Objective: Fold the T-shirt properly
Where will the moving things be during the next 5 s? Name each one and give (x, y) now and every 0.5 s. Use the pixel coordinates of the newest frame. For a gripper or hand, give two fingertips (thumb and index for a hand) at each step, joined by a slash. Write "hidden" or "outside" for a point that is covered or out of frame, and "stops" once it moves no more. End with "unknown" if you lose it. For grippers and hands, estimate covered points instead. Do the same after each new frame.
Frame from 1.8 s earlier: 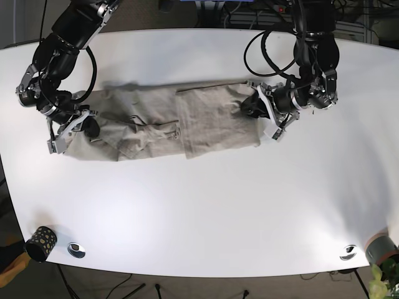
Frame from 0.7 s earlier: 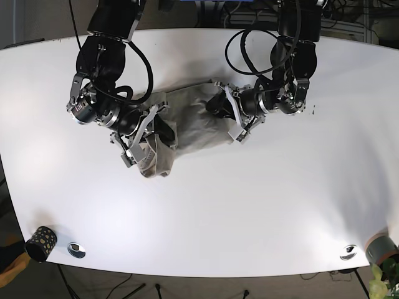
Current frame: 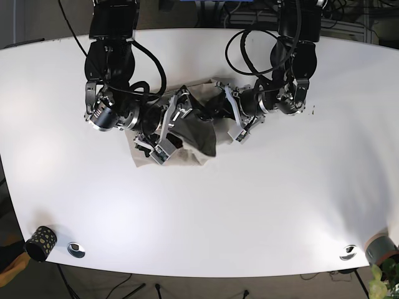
grey T-shirt: (180, 126) (180, 127) (180, 128) (180, 128) (180, 128) (188, 130) (209, 136) (212, 136) (237, 130) (252, 125) (259, 123)
orange T-shirt: (13, 270) (13, 270) (13, 270) (12, 271) (11, 265) (8, 267) (4, 282) (7, 288) (8, 290) (17, 275) (28, 282)
robot's left gripper: (218, 114)/(213, 110) (239, 132)/(234, 129) (265, 137)/(260, 134) (229, 144)/(224, 139) (195, 116)/(190, 110) (219, 125)/(215, 120) (249, 158)/(244, 153) (259, 170)/(253, 165) (266, 173)/(248, 164) (259, 174)/(239, 166) (248, 145)/(230, 135)
robot's right gripper: (203, 121)/(176, 144) (168, 121)/(141, 138) (224, 82)/(203, 102) (158, 138)/(146, 144) (140, 159)/(137, 160) (141, 155)/(138, 155) (155, 136)/(152, 138) (155, 148)/(152, 150) (197, 109)/(194, 112) (226, 100)/(224, 103) (200, 111)/(197, 113)

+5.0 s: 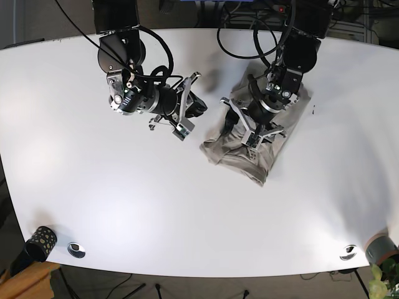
grey T-shirt: (259, 123) (289, 134) (347, 136) (387, 117) (389, 113) (391, 109) stops
orange T-shirt: (28, 282) (11, 267) (9, 269) (19, 259) (17, 266) (16, 274) (15, 281) (12, 292) hidden hidden hidden
robot's left gripper: (248, 145)/(230, 135) (285, 145)/(268, 137) (350, 143)/(334, 139) outside/(388, 123) outside/(392, 149) (360, 176)/(341, 173) (299, 134)/(279, 131) (277, 71)/(255, 66) (282, 22)/(260, 18) outside outside
robot's right gripper: (200, 111)/(197, 113) (187, 115)/(184, 118) (188, 119)/(185, 122) (185, 121)/(182, 123) (181, 125)/(178, 127) (149, 148)/(146, 151) (118, 133)/(115, 135) (110, 89)/(107, 90) (109, 28)/(106, 29) outside outside

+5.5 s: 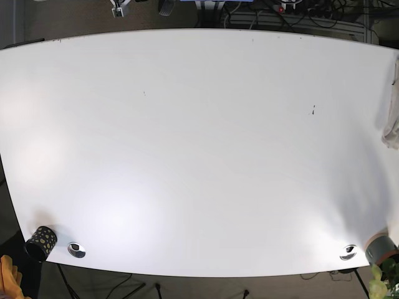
orange T-shirt: (11, 280) (70, 293) (181, 169) (201, 129) (204, 121) stops
human hand: outside outside (0, 274)/(4, 250) (15, 291)/(20, 290) (6, 269)/(12, 271) (3, 276)/(9, 279) (2, 286)/(7, 289) (1, 286)/(5, 290) (18, 284)/(25, 289) (41, 285)/(52, 290) outside
robot's left gripper: outside (273, 2)/(260, 2) (277, 9)/(264, 8) outside outside (303, 12)/(285, 9) (317, 46)/(298, 43) (329, 79)/(298, 77) (327, 96)/(297, 94) (326, 99)/(297, 98) (326, 99)/(297, 98)
robot's right gripper: (144, 1)/(142, 1) (159, 11)/(157, 12) (159, 17)/(156, 17) outside outside outside outside (114, 49)/(109, 50) (121, 101)/(104, 104) (122, 151)/(106, 151) (114, 166)/(100, 160)

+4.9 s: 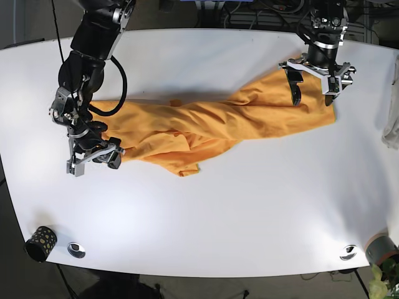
grey T-shirt: (393, 107) (393, 107) (393, 107) (393, 107) (379, 137) (362, 175) hidden hidden hidden hidden hidden
orange T-shirt: (204, 121) (204, 121) (205, 122) (206, 123) (205, 122) (205, 122) (205, 122) (205, 122) (204, 124) (204, 134) (207, 177)
human hand: outside outside outside (377, 174)/(387, 166) (360, 191)/(369, 182) (339, 213)/(347, 202) outside outside outside outside outside
robot's left gripper: (326, 99)/(297, 98) (326, 99)/(297, 98) (327, 100)/(298, 98) (328, 100)/(299, 98) (328, 100)/(300, 98) (347, 109)/(320, 112) (347, 119)/(325, 125) (336, 117)/(315, 123) (325, 119)/(324, 119) (334, 143)/(333, 143) (349, 223)/(348, 223)
robot's right gripper: (116, 166)/(102, 161) (118, 163)/(105, 156) (128, 162)/(116, 155) (129, 169)/(117, 162) (126, 167)/(126, 167) (116, 163)/(116, 163) (116, 159)/(115, 159) (116, 159)/(115, 159) (115, 160)/(115, 160) (95, 179)/(95, 179) (87, 245)/(86, 245)

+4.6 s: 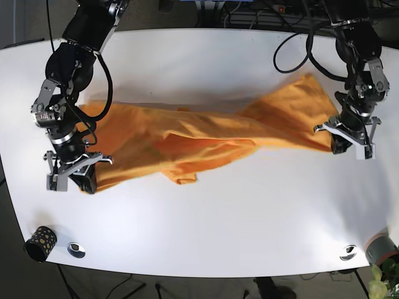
orange T-shirt: (204, 136) (208, 188) (212, 240) (212, 203) (211, 167) (211, 131) (213, 125) (215, 118) (218, 112) stops
robot's left gripper: (341, 156)/(339, 156) (354, 237)/(352, 237) (381, 273)/(379, 273) (360, 210)/(359, 210) (357, 142)/(355, 142) (346, 106)/(345, 106) (346, 88)/(345, 88) (359, 89)/(336, 87) (380, 107)/(353, 108) (387, 120)/(360, 123) (386, 118)/(359, 121)
robot's right gripper: (89, 190)/(89, 190) (81, 259)/(81, 259) outside (66, 231)/(66, 231) (70, 147)/(69, 147) (79, 96)/(79, 96) (83, 76)/(83, 76) (95, 90)/(73, 85) (110, 135)/(85, 132) (117, 178)/(95, 172) (129, 186)/(109, 178)

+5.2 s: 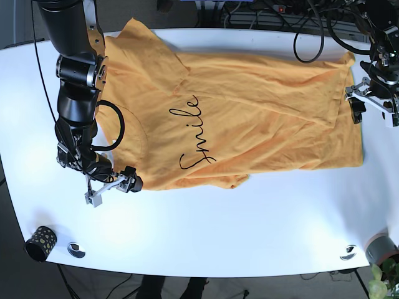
orange T-shirt: (218, 112) (218, 112) (218, 112) (217, 114) (216, 117) (212, 136) (196, 223) (216, 263) (216, 238) (210, 199) (203, 159)
robot's left gripper: (386, 117)/(359, 120) (383, 125)/(359, 132) (376, 132)/(355, 141) (362, 140)/(341, 145) (349, 140)/(349, 140) (351, 172)/(350, 172) (372, 273)/(372, 273) outside (369, 230)/(368, 229) (358, 154)/(357, 154) (359, 120)/(358, 120)
robot's right gripper: (137, 187)/(118, 180) (129, 186)/(129, 186) (129, 186)/(128, 186) (130, 186)/(129, 186) (129, 187)/(129, 187) (120, 207)/(119, 207) (76, 283)/(76, 282) outside (63, 237)/(62, 237) (72, 155)/(71, 155) (87, 110)/(86, 110)

